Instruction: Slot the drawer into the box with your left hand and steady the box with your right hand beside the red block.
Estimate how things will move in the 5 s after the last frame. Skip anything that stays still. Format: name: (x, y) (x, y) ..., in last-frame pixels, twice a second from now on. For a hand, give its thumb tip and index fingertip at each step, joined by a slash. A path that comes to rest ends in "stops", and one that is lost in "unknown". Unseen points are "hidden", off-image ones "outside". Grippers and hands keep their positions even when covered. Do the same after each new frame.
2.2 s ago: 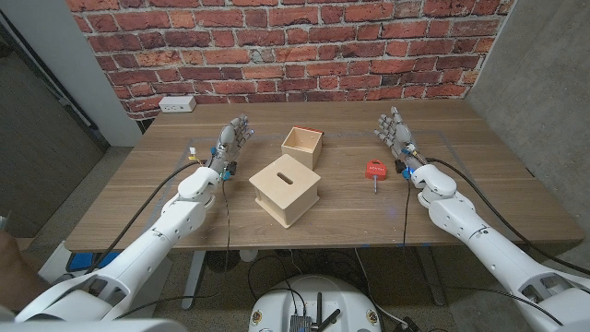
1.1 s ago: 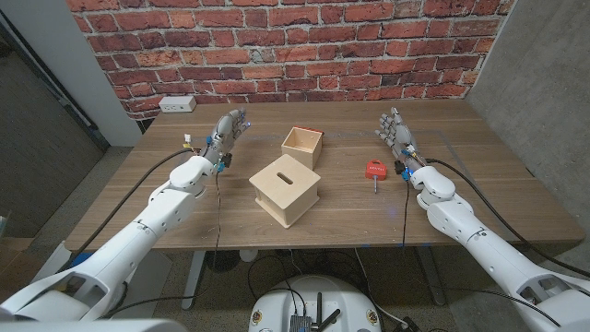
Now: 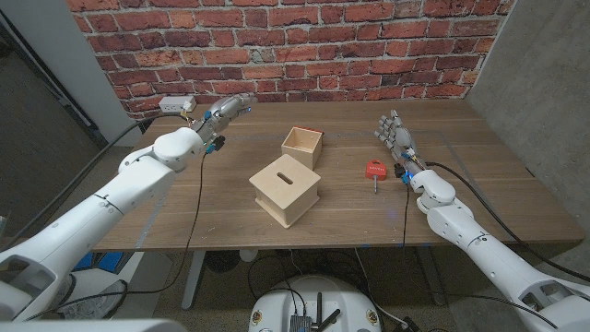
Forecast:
left robot hand: (255, 100)/(254, 96) (266, 98)/(265, 90) (277, 99)/(275, 86) (283, 101)/(285, 89) (286, 105)/(290, 91) (287, 109)/(294, 94) (288, 113)/(299, 98) (291, 117)/(304, 103) (296, 122)/(308, 108) (301, 127)/(311, 113) (306, 131)/(315, 117)

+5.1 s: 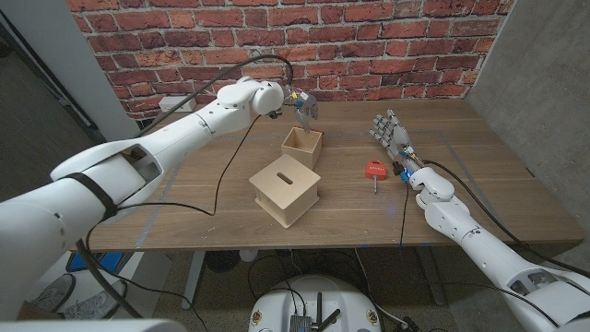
left robot hand: (307, 132)/(316, 118) (308, 139)/(316, 125) (308, 141)/(316, 128) stops

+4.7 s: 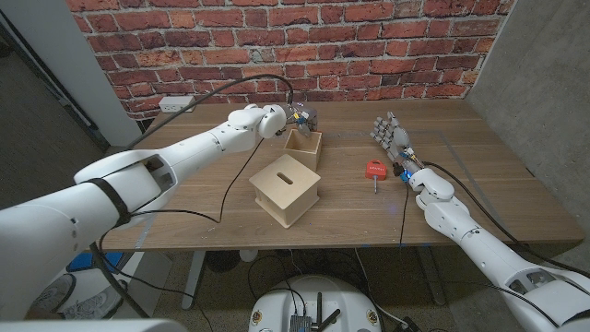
wooden drawer with red front: (303, 149) (303, 145) (305, 142) (306, 141) (307, 140) (310, 141) (311, 142) (312, 142) (313, 143) stops
left robot hand: (307, 136)/(313, 133) (308, 132)/(313, 128) (310, 128)/(315, 125) (310, 128)/(317, 123) (313, 127)/(318, 123) (315, 127)/(321, 123) (318, 129)/(323, 124) (319, 129)/(324, 124) (319, 130)/(325, 125) (321, 130)/(327, 125) (324, 130)/(329, 125)
right robot hand: (390, 113)/(378, 118) (391, 111)/(379, 116) (391, 110)/(380, 115) (389, 110)/(379, 114) (386, 113)/(378, 115) (380, 119)/(374, 119) (372, 124)/(368, 121) (362, 134)/(361, 125) (351, 144)/(354, 130) (342, 157)/(346, 138) (334, 170)/(337, 146)

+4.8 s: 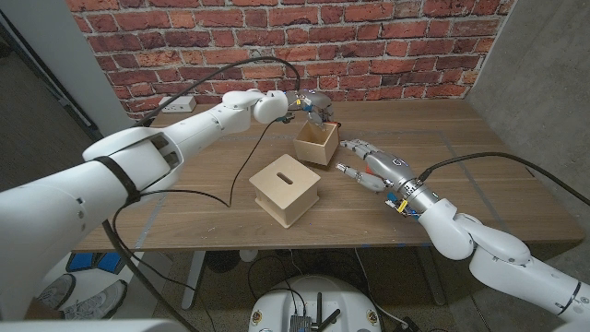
wooden drawer with red front: (316, 143) (319, 143) (320, 143) (320, 143) (323, 145) (325, 147) (326, 147) (326, 149) stops
left robot hand: (324, 130)/(328, 125) (326, 130)/(331, 125) (327, 130)/(333, 125) (327, 130)/(333, 125) (329, 132)/(334, 126) (330, 132)/(336, 127) (331, 132)/(337, 127) (332, 133)/(338, 128) (334, 135)/(339, 130) stops
right robot hand: (336, 166)/(340, 143) (328, 177)/(330, 152) (318, 188)/(319, 159) (311, 194)/(309, 165) (307, 203)/(302, 174) (303, 210)/(298, 181) (301, 212)/(294, 184) (301, 215)/(295, 188) stops

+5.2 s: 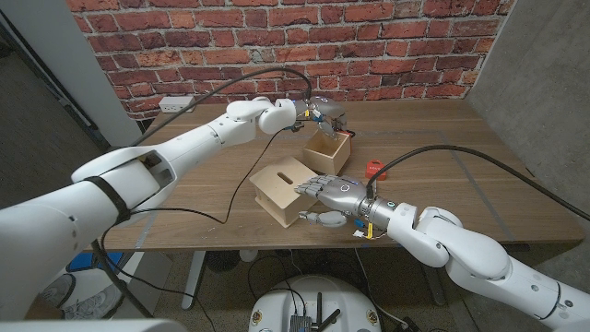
wooden drawer with red front: (327, 152) (327, 153) (327, 155) (326, 156) (325, 158) (324, 159) (324, 160) (323, 160) stops
left robot hand: (336, 138)/(341, 133) (336, 140)/(341, 134) (335, 141)/(341, 136) (334, 143)/(341, 138) (334, 144)/(340, 139) (334, 145)/(340, 142) (333, 147)/(340, 143) (332, 147)/(338, 144) stops

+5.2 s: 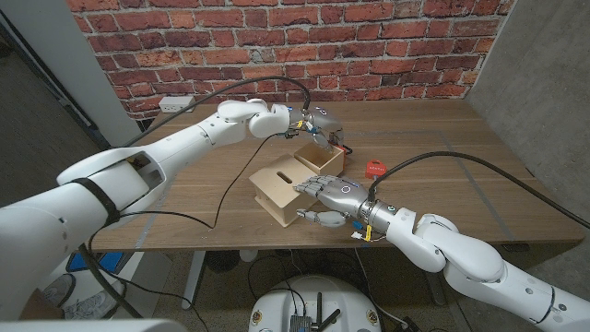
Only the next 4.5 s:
left robot hand: (329, 150)/(336, 147) (328, 150)/(335, 147) (326, 151)/(333, 148) (324, 152)/(332, 148) (323, 152)/(330, 148) (320, 151)/(329, 147) (318, 151)/(328, 148) (317, 155)/(328, 149) stops

